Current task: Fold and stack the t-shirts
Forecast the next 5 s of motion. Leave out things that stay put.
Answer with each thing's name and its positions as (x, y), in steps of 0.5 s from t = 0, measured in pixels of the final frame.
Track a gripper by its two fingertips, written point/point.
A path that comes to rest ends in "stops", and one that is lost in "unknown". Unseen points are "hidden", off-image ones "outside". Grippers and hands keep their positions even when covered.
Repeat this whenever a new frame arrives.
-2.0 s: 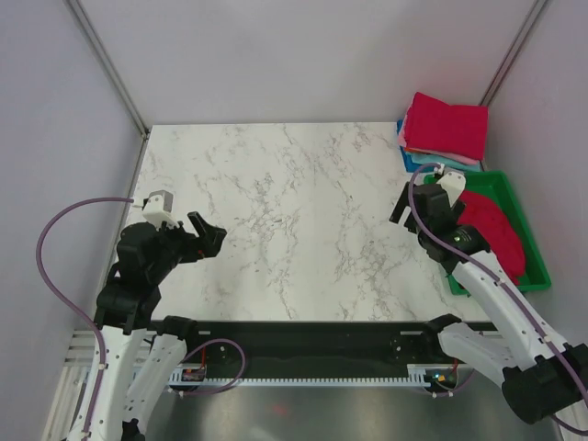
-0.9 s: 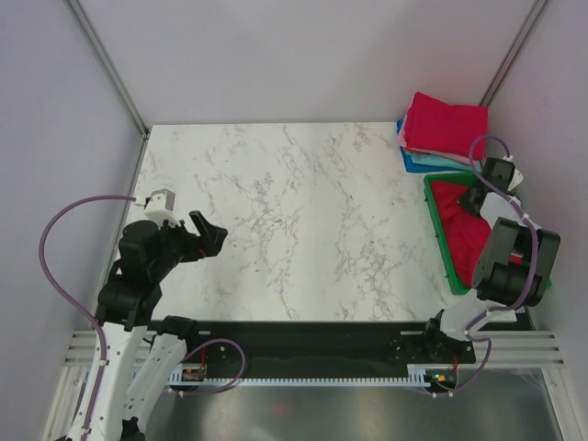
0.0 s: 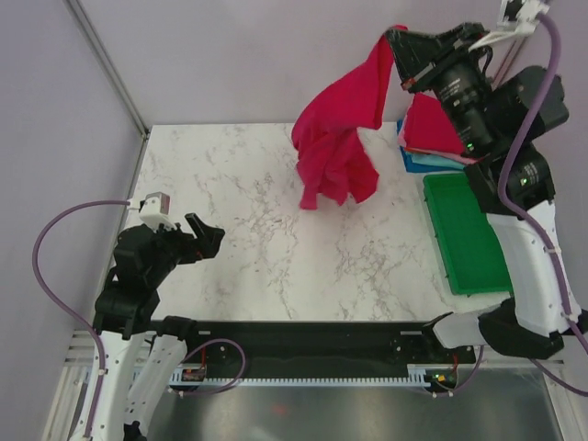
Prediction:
red t-shirt: (341, 136) (292, 209) (292, 209) (293, 210) (294, 210) (298, 210) (297, 234) (285, 239) (274, 250) (274, 249) (275, 243)
robot's left gripper: (193, 234)/(221, 229) (201, 234)/(227, 229) (217, 270)/(239, 261) (213, 263)/(230, 255) (224, 247)/(224, 247) (186, 176)/(186, 176) (110, 148)/(110, 148) (182, 132)/(182, 132) (180, 167)/(205, 157) (186, 194)/(209, 183) (191, 193)/(210, 181)
robot's right gripper: (387, 29)/(387, 29) (399, 216)/(399, 216) (392, 219)/(392, 219) (384, 224)/(384, 224) (385, 226)/(385, 226) (424, 177)/(424, 177) (546, 136)/(546, 136) (364, 106)/(378, 108) (367, 133)/(393, 139) (332, 200)/(358, 203) (334, 168)/(358, 173)

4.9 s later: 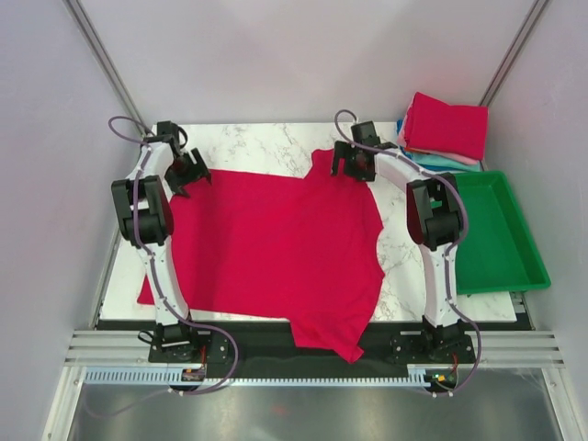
red t-shirt: (274, 246) (283, 222) (283, 218) (283, 218) (283, 218) (283, 218) (283, 218) (283, 218) (283, 218) (283, 216) (280, 208)
robot's left gripper: (190, 196)/(211, 184) (195, 176)/(213, 162) (187, 162)/(206, 147) (152, 261)/(165, 237) (149, 280)/(156, 257) (160, 272)/(161, 268) (167, 264)/(167, 264) (170, 259)/(170, 259) (171, 259)/(171, 259) (169, 257)/(169, 257) (161, 245)/(161, 245)
robot's right gripper: (334, 175)/(358, 179) (332, 144)/(354, 149) (334, 137)/(357, 141) (333, 158)/(360, 161) (332, 212)/(358, 212) (339, 224)/(366, 224) (333, 289)/(363, 289) (340, 334)/(363, 334) (353, 323)/(369, 325) (355, 318)/(355, 318) (348, 260)/(348, 260)

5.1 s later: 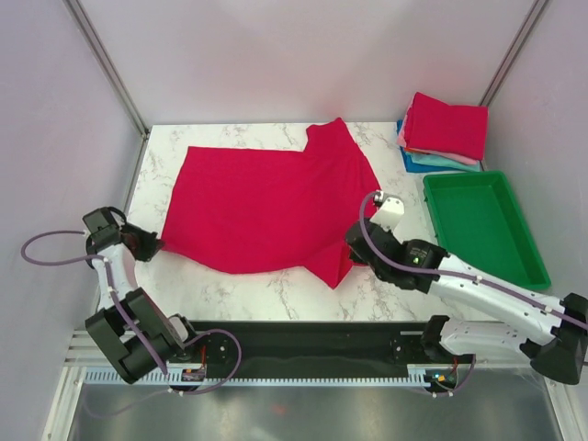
red t-shirt: (278, 205) (279, 196) stops
robot's left gripper: (162, 242)/(162, 242) (167, 225)/(167, 225) (170, 214)/(170, 214) (163, 213)/(170, 203) (180, 214)/(196, 197) (202, 232)/(219, 219) (203, 231)/(220, 218) stops
robot's right gripper: (352, 244)/(352, 244) (360, 212)/(360, 212) (367, 200)/(367, 200) (368, 191)/(378, 194) (349, 192)/(368, 197) (333, 222)/(347, 225) (335, 227)/(347, 229) (341, 227)/(341, 227) (327, 183)/(331, 184) (328, 137)/(348, 139) (333, 126)/(353, 130)

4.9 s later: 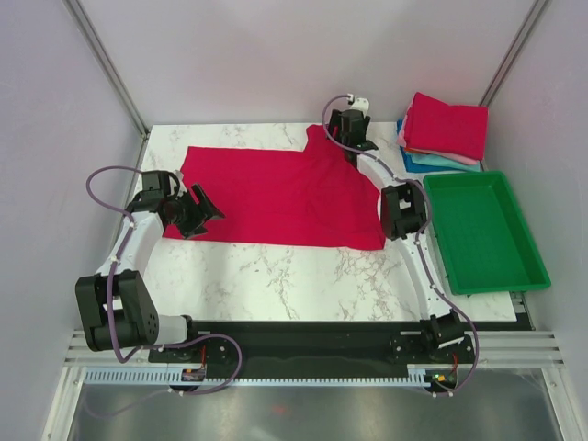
robot's left gripper: (207, 229)/(224, 216) (209, 231)/(226, 219) (209, 231)/(226, 219) (184, 171)/(201, 159) (179, 155)/(191, 146) (184, 152)/(195, 144) (187, 150)/(195, 143) (192, 147)/(192, 147) (193, 150)/(193, 150) (190, 146)/(190, 146) (176, 143)/(188, 131)
robot's right gripper: (333, 127)/(353, 131) (343, 120)/(355, 123) (339, 126)/(341, 127) (344, 129)/(344, 129) (342, 128)/(342, 128) (338, 127)/(338, 127) (337, 126)/(337, 126) (336, 125)/(336, 125) (336, 125)/(336, 125) (335, 117)/(335, 117) (328, 126)/(328, 126)

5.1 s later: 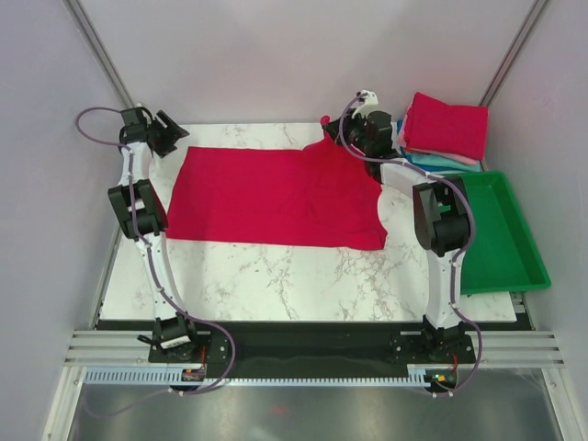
red t-shirt: (279, 194) (278, 195) (278, 195) (278, 194) (278, 195) (277, 207) (276, 209) (276, 210) (276, 210) (276, 210) (279, 201)
robot's left gripper: (177, 147)/(188, 134) (190, 149)/(196, 141) (194, 147)/(194, 147) (193, 147)/(193, 147) (187, 144)/(187, 144) (176, 175)/(176, 175) (177, 179)/(177, 179) (176, 196)/(181, 189) (175, 189)/(188, 177) (203, 185)/(217, 177) (213, 199)/(225, 195)
robot's right gripper: (325, 127)/(325, 127) (324, 133)/(324, 133) (325, 133)/(325, 133) (326, 134)/(326, 134) (334, 134)/(334, 134) (344, 160)/(344, 160) (351, 180)/(351, 180) (356, 195)/(369, 197) (358, 196)/(372, 199) (343, 211)/(358, 216) (343, 182)/(357, 190)

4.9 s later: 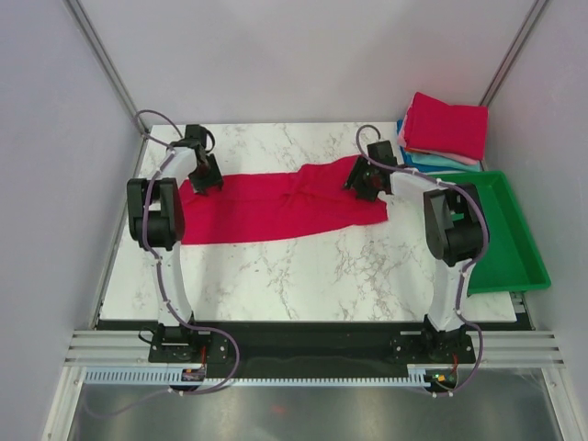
red t-shirt: (278, 202) (291, 210) (304, 226) stops
robot's left gripper: (209, 195)/(221, 191) (263, 264)/(277, 260) (288, 294)/(302, 290) (270, 281)/(286, 279) (254, 289)/(270, 287) (247, 302)/(262, 299) (248, 307)/(262, 304) (252, 304)/(268, 301) (259, 302)/(273, 299) (262, 310)/(269, 308) (265, 310)/(265, 310)
robot's right gripper: (343, 189)/(357, 197) (319, 141)/(333, 150) (296, 135)/(307, 144) (296, 129)/(309, 141) (326, 121)/(346, 133) (339, 271)/(367, 275) (341, 293)/(364, 298) (340, 310)/(354, 313) (340, 308)/(350, 310) (341, 308)/(350, 310) (350, 311)/(350, 311)

